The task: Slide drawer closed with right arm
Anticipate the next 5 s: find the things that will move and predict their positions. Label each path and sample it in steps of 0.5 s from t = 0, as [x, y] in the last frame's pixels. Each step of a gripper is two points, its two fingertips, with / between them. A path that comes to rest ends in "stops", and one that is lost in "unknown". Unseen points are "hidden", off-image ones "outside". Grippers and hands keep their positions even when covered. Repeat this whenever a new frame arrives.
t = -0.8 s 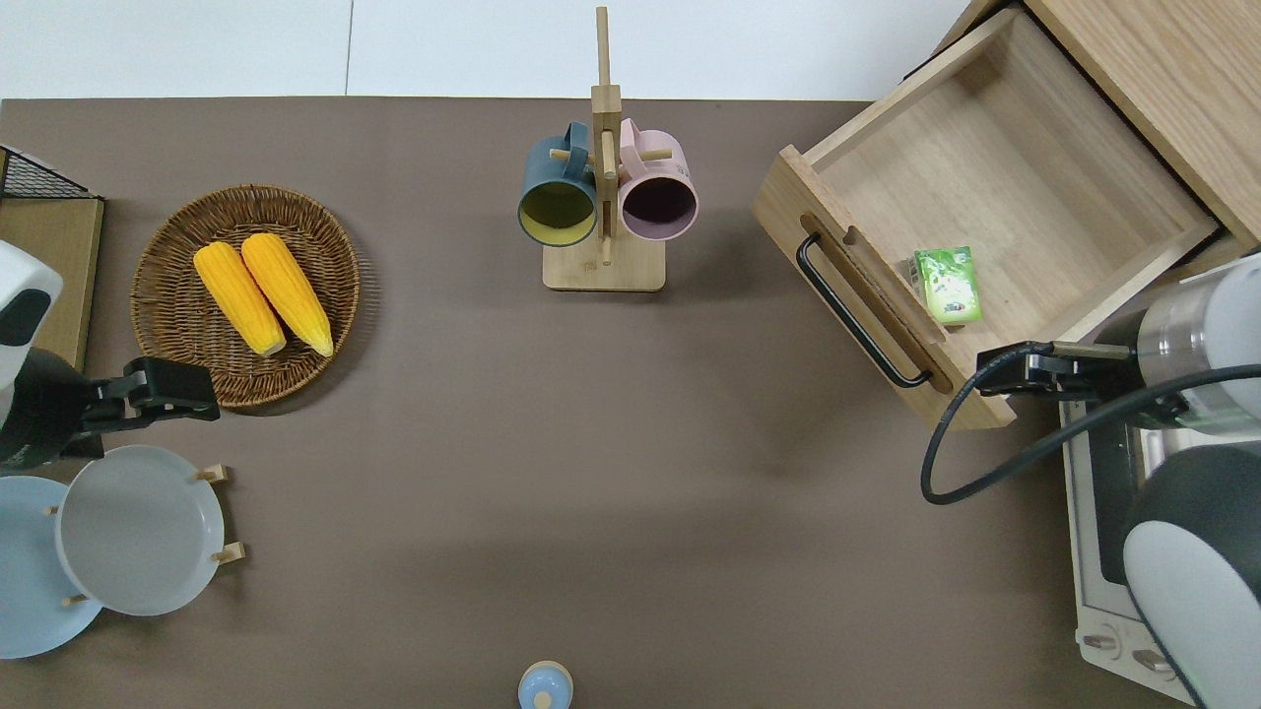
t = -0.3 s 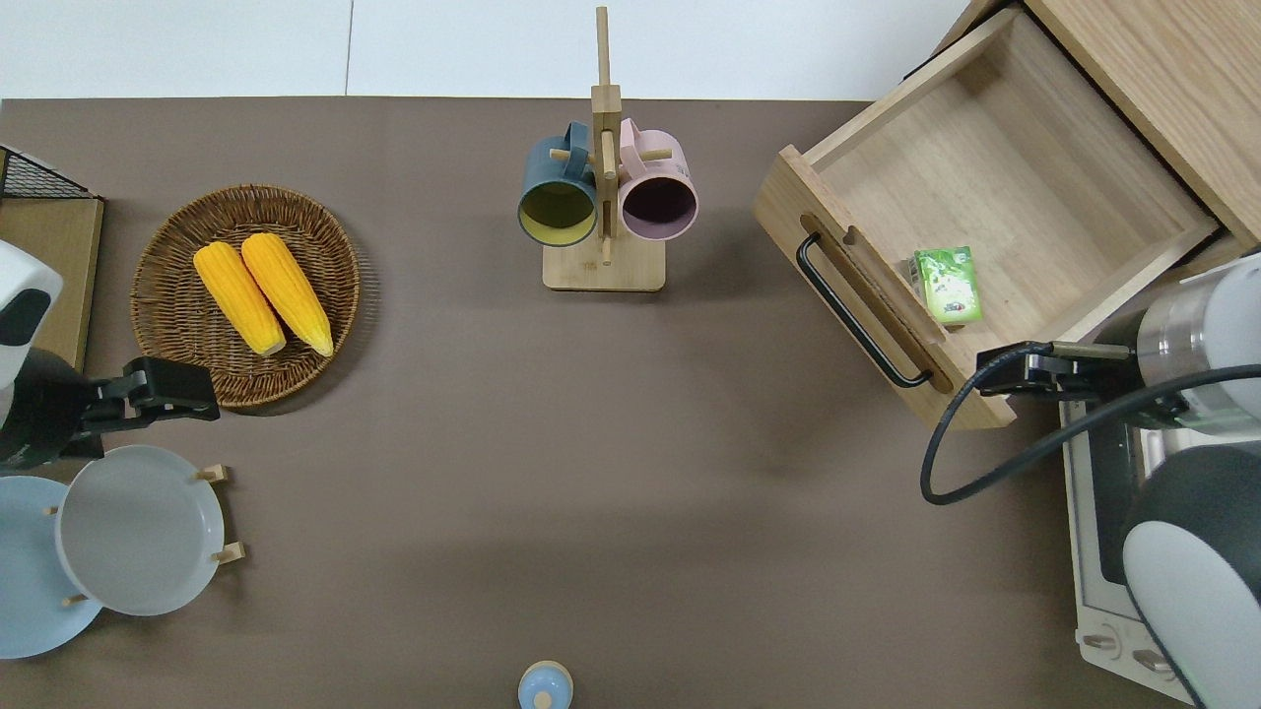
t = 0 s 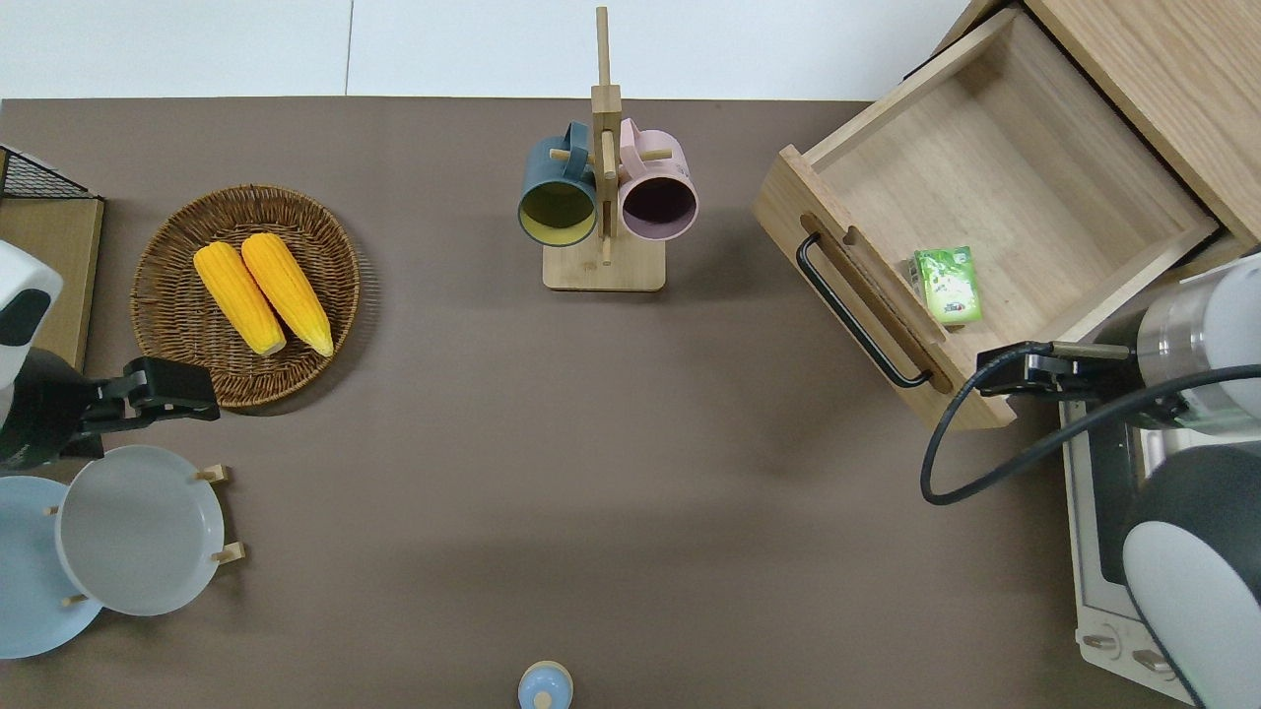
wooden drawer with black handle: [989, 217] [989, 217] [989, 217] [989, 217] [989, 217] [991, 216] [998, 210] [1005, 204] [1044, 176] [1108, 129] [1170, 83]
robot's right gripper: [1101, 397]/[993, 384] [1070, 412]/[1012, 404] [980, 446]/[979, 446] [889, 458]/[888, 457] [824, 425]/[824, 424] [798, 391]/[797, 390] [800, 360]/[799, 360] [819, 344]/[819, 343] [884, 279]/[883, 278] [955, 243]/[955, 243] [1013, 207]/[1013, 207]

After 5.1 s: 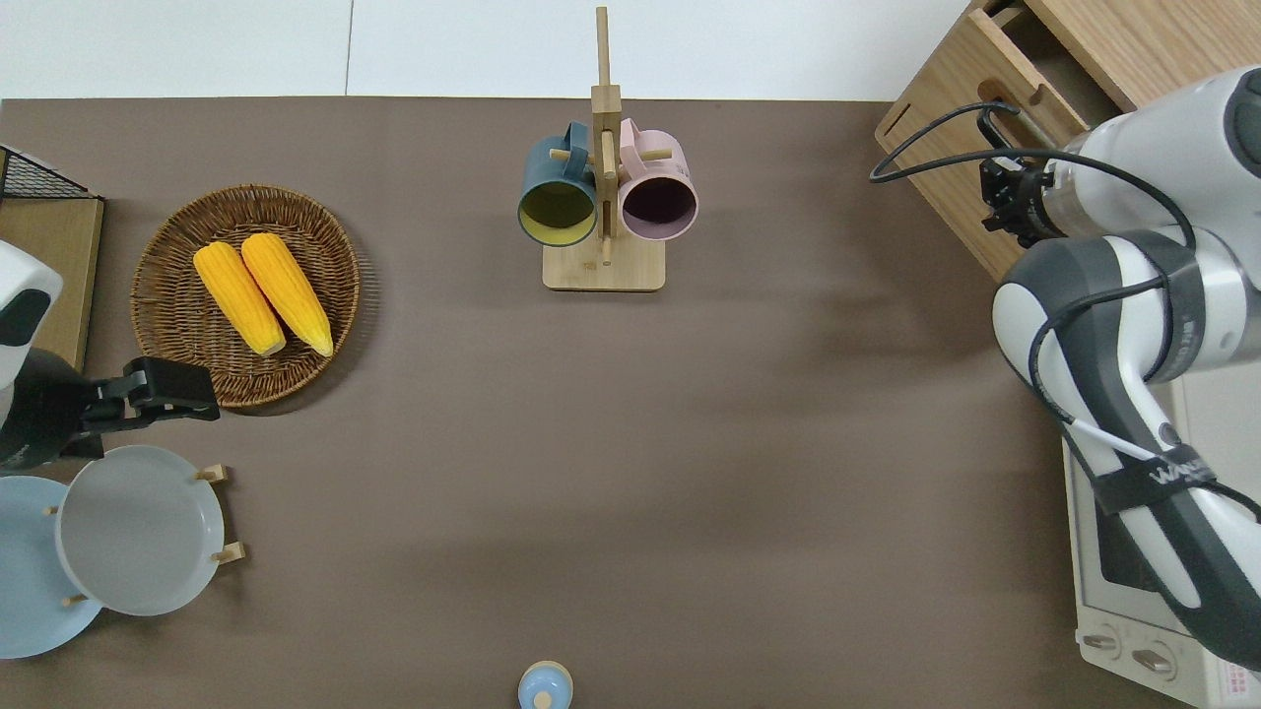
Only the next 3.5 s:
wooden drawer with black handle: [1170, 83] [1196, 65] stops
robot's right gripper: [1025, 200]/[1024, 199] [1023, 198]/[1023, 197] [1018, 202]/[1017, 202] [980, 255]/[978, 254] [1027, 324]/[978, 311] [1070, 381]/[960, 368] [1129, 420]/[1014, 418] [1152, 418]/[1040, 421]

